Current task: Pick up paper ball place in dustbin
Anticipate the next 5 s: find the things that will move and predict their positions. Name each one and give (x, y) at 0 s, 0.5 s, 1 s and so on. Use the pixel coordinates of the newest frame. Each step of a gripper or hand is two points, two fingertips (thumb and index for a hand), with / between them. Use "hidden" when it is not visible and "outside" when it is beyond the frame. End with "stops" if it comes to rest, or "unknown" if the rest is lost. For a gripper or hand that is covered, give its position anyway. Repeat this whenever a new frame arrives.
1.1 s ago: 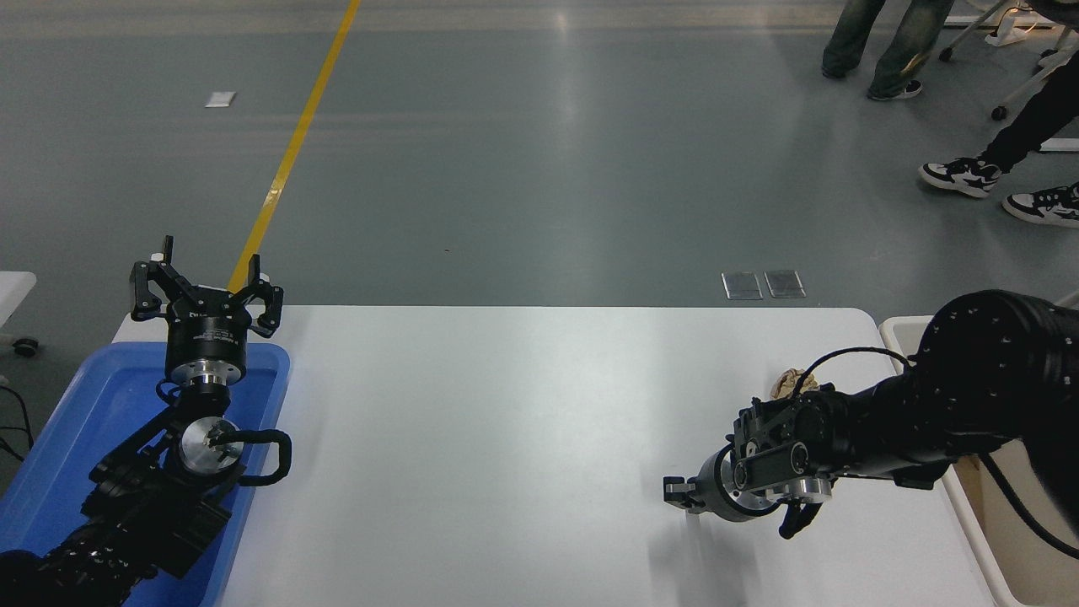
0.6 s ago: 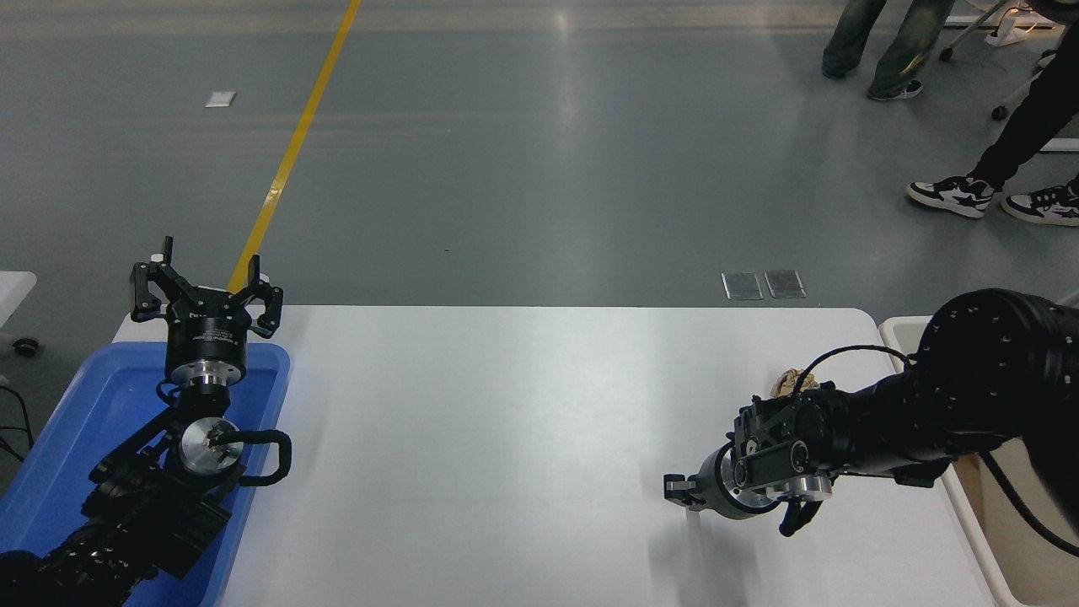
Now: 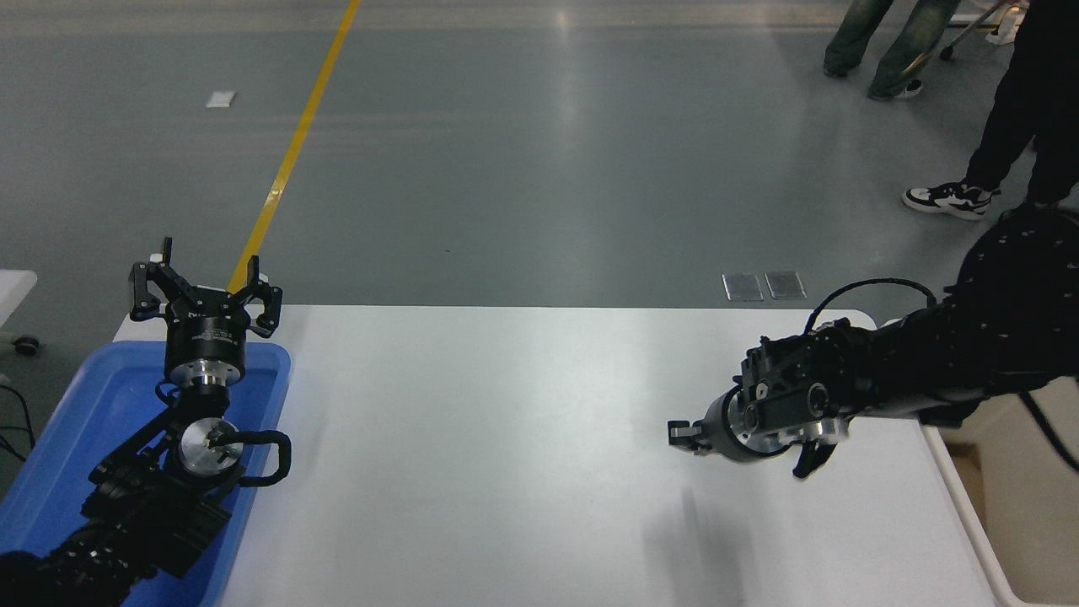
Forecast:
crumpled brown paper ball: hidden (799, 401) (799, 401) (799, 401) (799, 401) (799, 401) (799, 401) (796, 400) (807, 375) (845, 316) (839, 294)
human hand on the left: outside outside (929, 38)/(916, 46) (867, 66)/(857, 78) (789, 67)/(778, 79) (780, 74)/(768, 85) (796, 82)/(784, 92) (803, 81)/(791, 92) (807, 81)/(795, 93) stops
human hand on the right: outside outside outside outside (1008, 72)/(1013, 83) (991, 89)/(997, 97) (986, 108)/(994, 114) (988, 116)/(998, 120) (993, 119)/(1003, 122) (996, 122)/(1007, 123) outside
robot's right gripper: (699, 452)/(701, 452) (703, 309)/(782, 318) (761, 253)/(852, 254) (805, 258)/(897, 255) (815, 275)/(896, 266) (807, 352)/(878, 351) (782, 387)/(848, 398) (778, 404)/(807, 411) (790, 392)/(790, 392) (856, 319)/(856, 319) (852, 295)/(852, 295)

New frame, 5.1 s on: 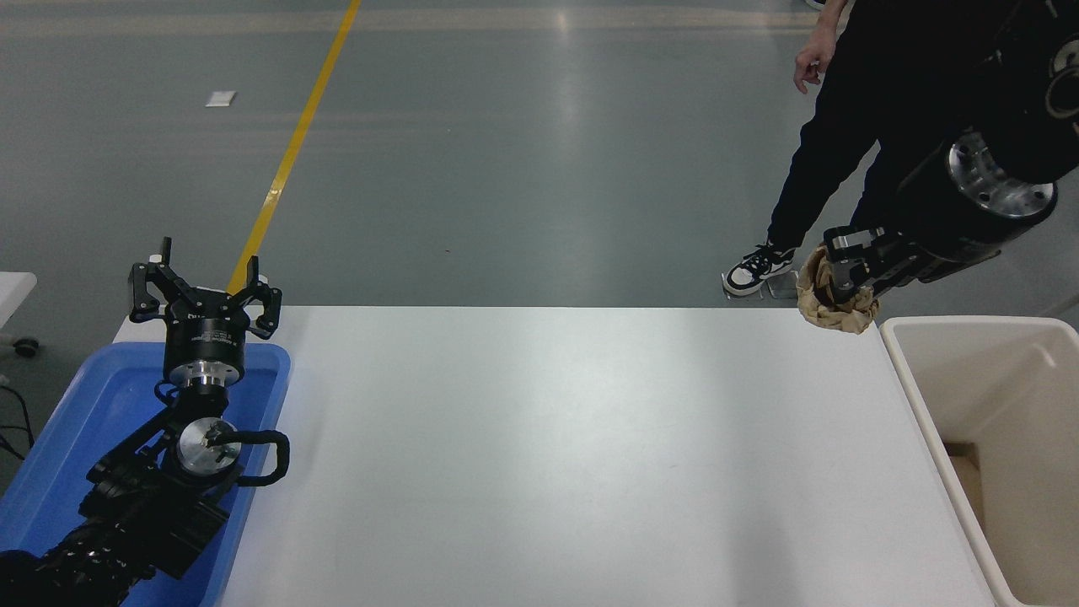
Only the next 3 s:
crumpled brown paper ball: (836, 292) (911, 285) (1028, 320) (1058, 403) (1014, 456) (990, 472) hidden
human hand on the left: (814, 81)/(803, 93) (832, 79)/(823, 92) (820, 84)/(812, 97) (780, 120)/(776, 135) (747, 150)/(742, 166) (735, 142)/(727, 157) (725, 126)/(715, 142)
human hand on the right: outside outside (1021, 134)/(1034, 146) (994, 106)/(1003, 116) (990, 88)/(992, 100) (969, 142)/(966, 154) (974, 169)/(974, 180)
robot's right gripper: (855, 297)/(855, 297) (939, 280)/(939, 280) outside (1077, 426)/(1077, 426) (993, 445)/(1072, 480) (1003, 416)/outside (915, 341)/(995, 363)

